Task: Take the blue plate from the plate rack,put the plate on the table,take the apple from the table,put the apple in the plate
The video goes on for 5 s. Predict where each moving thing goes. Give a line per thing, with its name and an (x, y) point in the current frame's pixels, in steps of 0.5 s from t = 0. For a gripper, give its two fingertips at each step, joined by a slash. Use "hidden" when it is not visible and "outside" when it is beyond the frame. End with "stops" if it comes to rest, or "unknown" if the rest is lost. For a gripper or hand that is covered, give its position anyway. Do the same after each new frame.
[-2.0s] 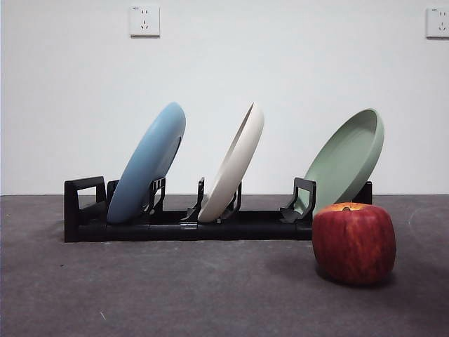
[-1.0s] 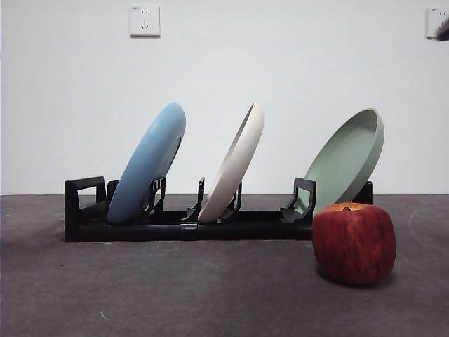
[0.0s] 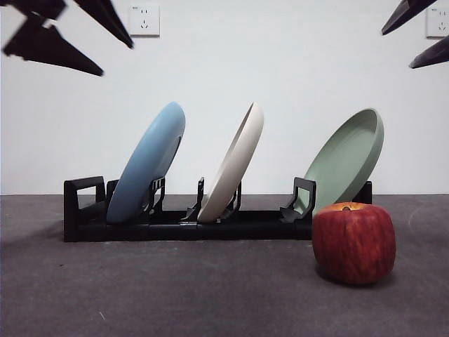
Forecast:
blue plate: (147, 163) (147, 163) (147, 163) (149, 100) (95, 18) (71, 19) (144, 143) (157, 246) (158, 269) stops
left gripper: (102, 73)/(133, 46) (150, 97)/(180, 80) (167, 113)/(185, 110) (170, 52)/(182, 55) outside outside (212, 138)/(222, 146) (209, 253)/(217, 268) (223, 111)/(276, 127) outside outside
right gripper: (382, 33)/(410, 67) (382, 33)/(410, 67) (382, 33)/(410, 67) (385, 37)/(413, 68) (392, 49)/(423, 81) (395, 54)/(426, 86) (395, 54)/(427, 86) (396, 55)/(428, 88) (365, 56)/(418, 104) (324, 132)/(396, 153) (313, 268)/(391, 258)

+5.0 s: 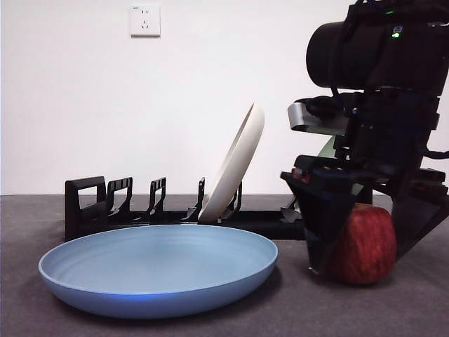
red apple: (354, 243) (313, 173) (189, 176) (173, 235) (161, 236) stops
right gripper: (314, 271)/(393, 261) (276, 195)/(346, 183) (145, 192)/(218, 194) (133, 256)/(207, 249) (156, 200)/(219, 196) (242, 39)/(247, 39) outside (298, 118)/(302, 124) (299, 138)/(302, 144) (300, 134)/(304, 141) (300, 134)/(304, 141)

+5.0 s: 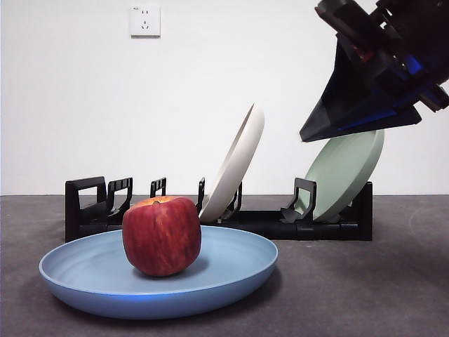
right gripper: (300, 134)/(304, 141) (300, 134)/(304, 141) (333, 108)/(336, 114) (387, 63)/(391, 69) outside outside outside outside outside outside outside

